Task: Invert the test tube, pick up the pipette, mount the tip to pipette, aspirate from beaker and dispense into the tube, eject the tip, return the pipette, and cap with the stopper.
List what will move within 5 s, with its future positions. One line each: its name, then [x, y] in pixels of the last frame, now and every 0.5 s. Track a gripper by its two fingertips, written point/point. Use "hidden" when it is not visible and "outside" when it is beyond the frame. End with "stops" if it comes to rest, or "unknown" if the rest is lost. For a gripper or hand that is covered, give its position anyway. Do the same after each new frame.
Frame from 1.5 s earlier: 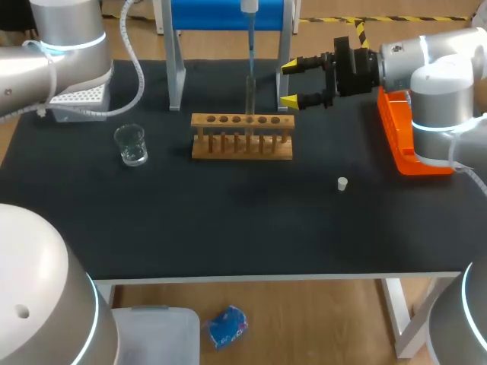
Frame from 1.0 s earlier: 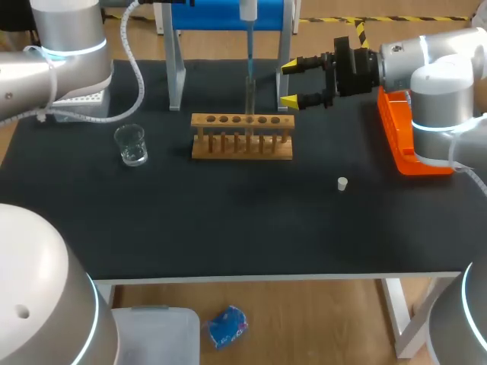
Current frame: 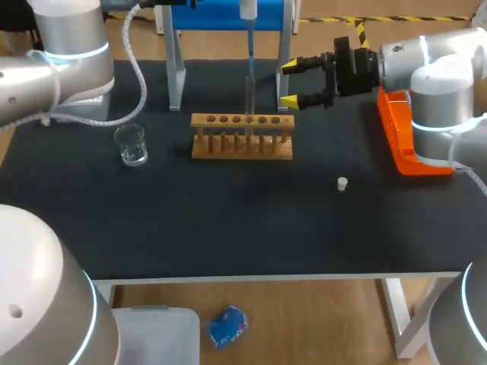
blue pipette tip: [251, 49] [251, 52] [250, 54] [250, 56] [249, 60] [249, 64] [249, 68] [249, 71] [249, 73] [249, 75] [249, 78]
robot's left gripper: outside outside outside outside outside outside/[253, 0] outside/[253, 4] [253, 0]/[253, 8] [253, 3]/[253, 10] [252, 6]/[252, 13] [253, 8]/[253, 15]

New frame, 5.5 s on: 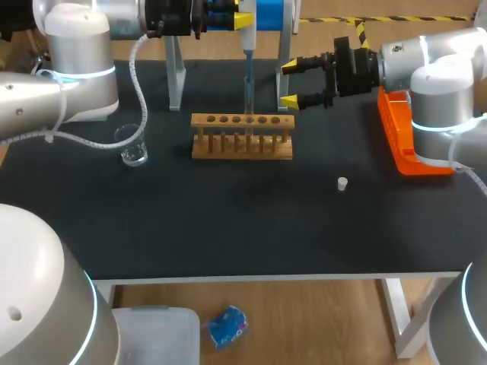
robot's right gripper: [279, 100]/[279, 73] [288, 98]/[289, 68] [341, 88]/[344, 54] [348, 47]/[354, 12] [327, 11]/outside outside outside outside outside outside outside

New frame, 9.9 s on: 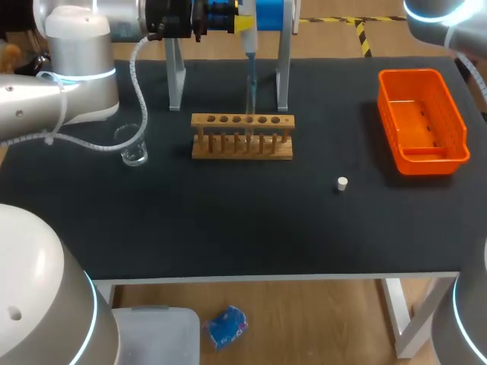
robot's right gripper: outside outside outside outside outside [312, 19]/outside [313, 77]/[313, 44] [295, 101]/[295, 71] [279, 104]/[279, 74] stops

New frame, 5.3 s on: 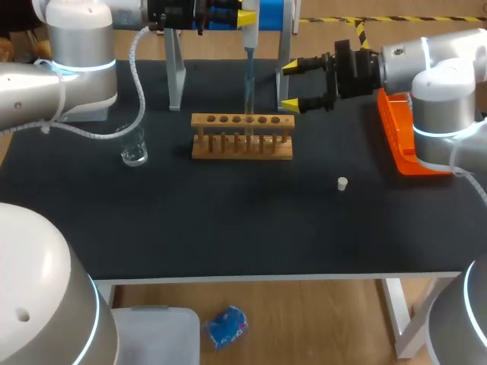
blue pipette tip: [250, 75] [252, 74] [252, 73] [253, 73] [253, 71] [253, 71] [253, 71] [253, 70] [253, 69] stops
robot's left gripper: [257, 6]/[257, 14] [259, 4]/[259, 12] [260, 5]/[260, 12] [262, 3]/[262, 11] [262, 1]/[262, 8] [262, 1]/[263, 8] [261, 1]/[261, 9] outside/[262, 6] outside/[262, 5] outside/[263, 3] outside/[262, 0]

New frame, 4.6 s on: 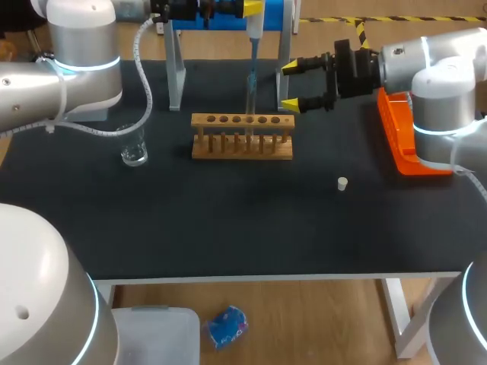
white pipette with blue plunger: [256, 0] [256, 0] [256, 0] [257, 0] [257, 0] [256, 0] [256, 0] [240, 0] [226, 15] [233, 39] [248, 64]
blue pipette tip: [253, 67] [253, 64] [253, 63] [253, 61] [252, 57] [251, 53] [249, 46] [231, 46] [220, 75] [230, 106] [245, 129]
robot's left gripper: outside/[263, 3] outside/[262, 0] outside outside outside outside outside outside outside/[222, 3] [237, 51]/[237, 59] [242, 54]/[241, 62]

